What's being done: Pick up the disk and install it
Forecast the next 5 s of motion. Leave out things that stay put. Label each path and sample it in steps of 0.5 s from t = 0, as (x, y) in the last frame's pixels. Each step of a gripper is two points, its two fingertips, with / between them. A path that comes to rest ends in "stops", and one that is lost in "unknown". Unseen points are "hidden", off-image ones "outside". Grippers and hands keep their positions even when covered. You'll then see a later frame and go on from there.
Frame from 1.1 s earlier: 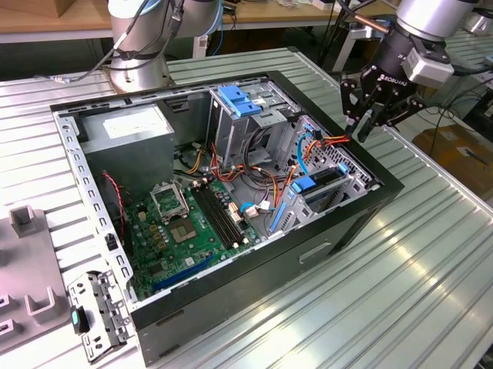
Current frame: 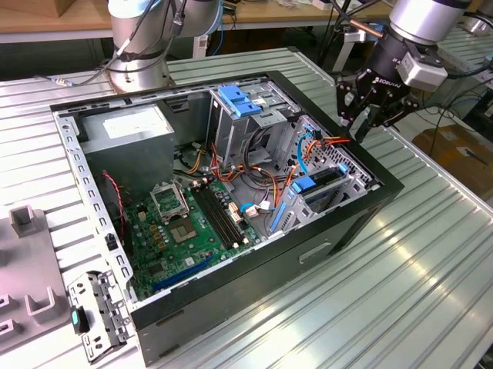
gripper: (343, 133)/(359, 137) (349, 133)/(354, 134) (352, 129)/(356, 130) (351, 129)/(355, 130) (351, 129)/(354, 130) (348, 130)/(352, 131) stops

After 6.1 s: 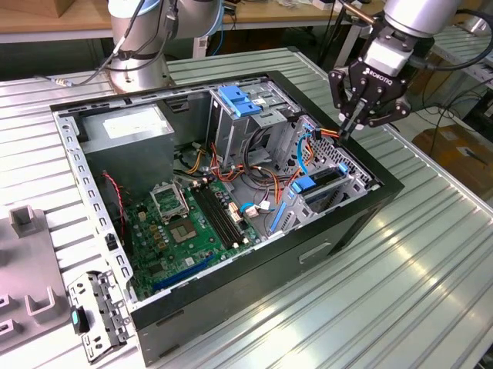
multicolored SATA power cable: (325, 137) (324, 137) (324, 138) (322, 139) (321, 140) (319, 142) (318, 143) (317, 145) (317, 146) (316, 148) (313, 150)
gripper: (343, 132)/(346, 134) (341, 133)/(345, 135) (340, 133)/(344, 135) (340, 135)/(343, 138) (339, 137)/(342, 140) (338, 139)/(341, 141) (334, 141)/(337, 143) (331, 143)/(334, 145) (332, 146)/(335, 148) (331, 151)/(334, 153) (327, 153)/(330, 155)

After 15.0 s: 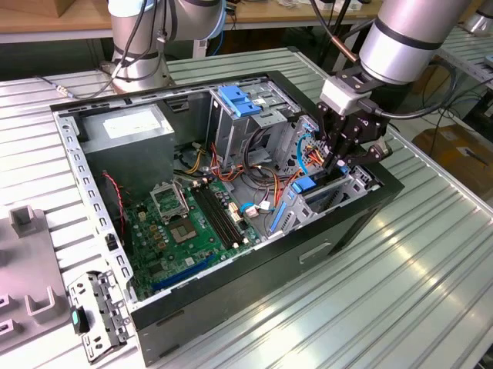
gripper: (329, 166)/(332, 169) (329, 166)/(332, 168) (332, 157)/(338, 163) (335, 160)/(335, 160) (335, 160)/(335, 160) (335, 159)/(335, 160) (335, 159)/(335, 160) (333, 160)/(333, 160) (331, 161)/(331, 161) (334, 156)/(334, 156) (336, 147)/(336, 147)

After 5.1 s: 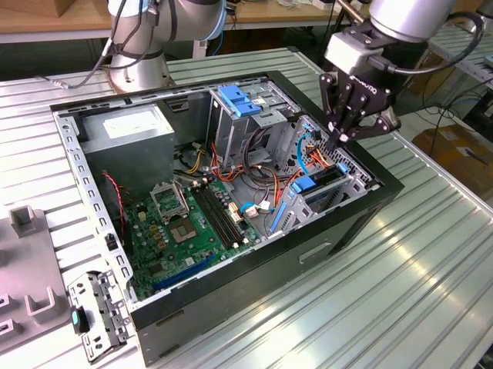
gripper: (335, 145)/(335, 146) (329, 135)/(330, 136) (323, 132)/(324, 132) (318, 127)/(318, 127) (318, 128)/(319, 128) (316, 127)/(319, 130) (315, 132)/(319, 134) (315, 135)/(319, 138) (313, 142)/(316, 144) stops

